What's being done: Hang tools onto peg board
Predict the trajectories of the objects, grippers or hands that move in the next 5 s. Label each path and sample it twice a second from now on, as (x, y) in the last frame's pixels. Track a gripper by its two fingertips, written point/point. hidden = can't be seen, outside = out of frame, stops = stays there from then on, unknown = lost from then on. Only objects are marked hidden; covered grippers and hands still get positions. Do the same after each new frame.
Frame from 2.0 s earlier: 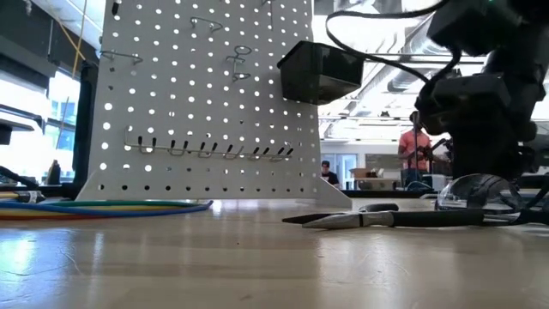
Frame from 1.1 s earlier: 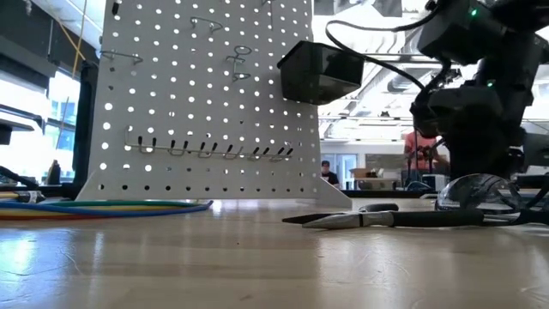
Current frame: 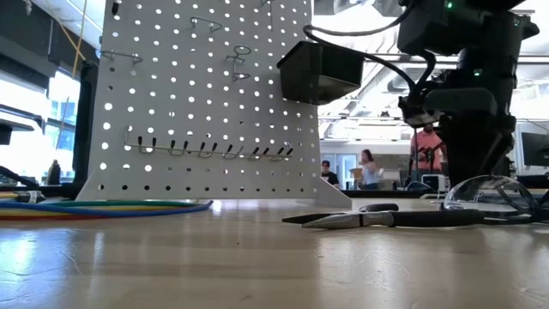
black-framed safety glasses: (503, 200) (504, 200) (507, 199) (504, 186) stops
robot's right gripper: (455, 196)/(463, 198) (454, 222)/(462, 220) (463, 213)/(463, 213) (438, 141)/(438, 141) (393, 24)/(393, 24) outside outside outside outside outside outside

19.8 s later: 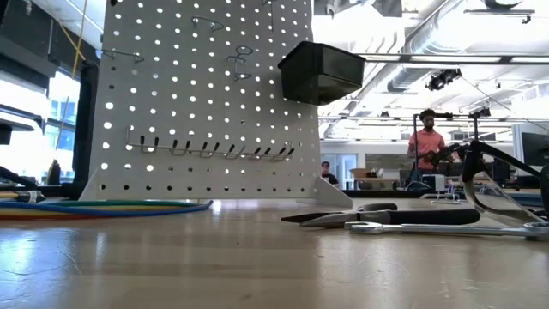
robot's right gripper: outside outside outside outside outside outside outside outside outside outside outside/(493, 178)

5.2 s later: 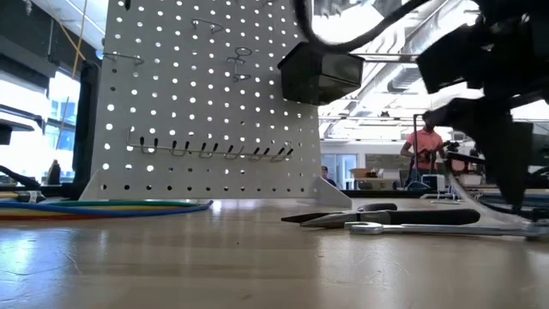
black-framed safety glasses: (504, 189) (516, 191) (516, 191) (516, 191) (516, 191) (516, 191) (517, 191) (524, 196) (531, 200) (536, 203) (537, 203)
robot's right gripper: outside/(518, 204) outside/(534, 206) (536, 210)/(506, 213) outside/(526, 248) (544, 253)/(543, 252) outside outside outside outside outside outside/(547, 135)

